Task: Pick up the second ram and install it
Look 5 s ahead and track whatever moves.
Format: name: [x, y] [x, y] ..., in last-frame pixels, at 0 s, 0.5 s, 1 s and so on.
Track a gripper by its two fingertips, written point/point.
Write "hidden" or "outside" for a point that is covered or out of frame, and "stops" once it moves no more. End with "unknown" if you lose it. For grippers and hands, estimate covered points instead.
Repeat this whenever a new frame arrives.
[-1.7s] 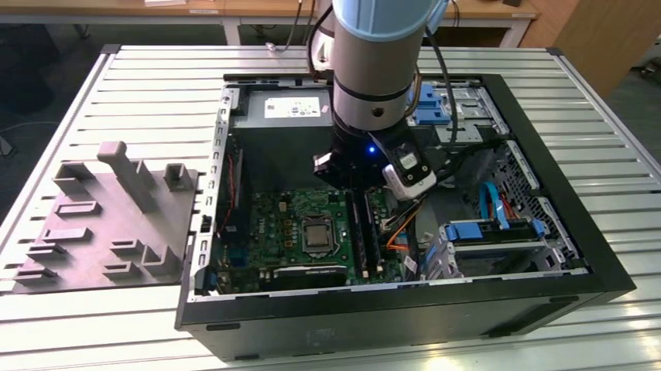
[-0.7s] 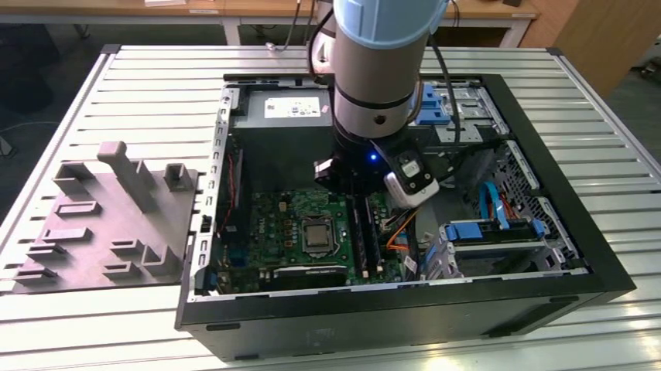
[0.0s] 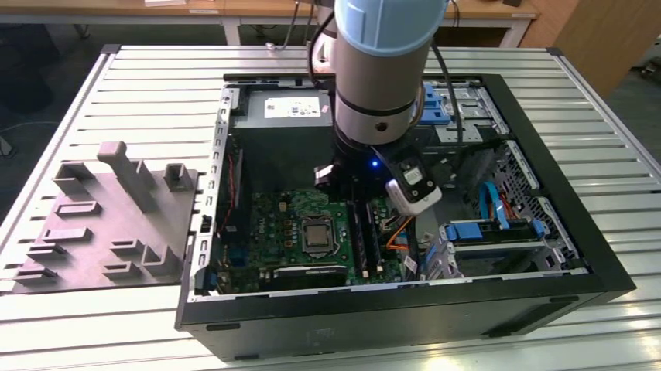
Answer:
gripper: [368, 223]/[368, 223] [369, 228]/[369, 228] [369, 232]/[369, 232] [370, 235]/[370, 235] [370, 238]/[370, 238] [371, 241]/[371, 241] [371, 244]/[371, 244] [372, 247]/[372, 247] [372, 250]/[372, 250] [373, 253]/[373, 253] [373, 255]/[373, 255]

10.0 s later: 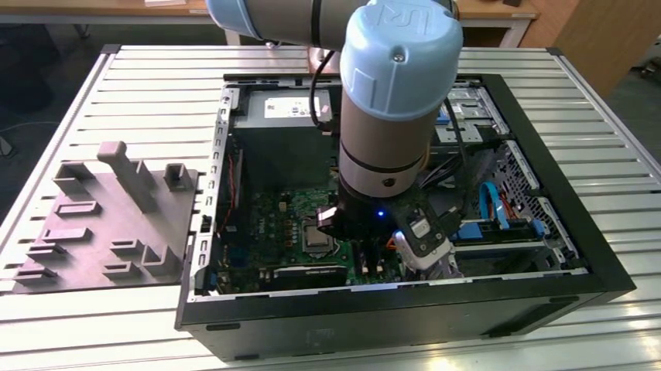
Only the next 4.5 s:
gripper: [372, 262]/[371, 262] [373, 258]/[372, 258] [374, 253]/[374, 253] [375, 249]/[375, 249] [375, 249]/[375, 249] [374, 246]/[374, 246] [373, 237]/[373, 237] [371, 228]/[371, 228] stops

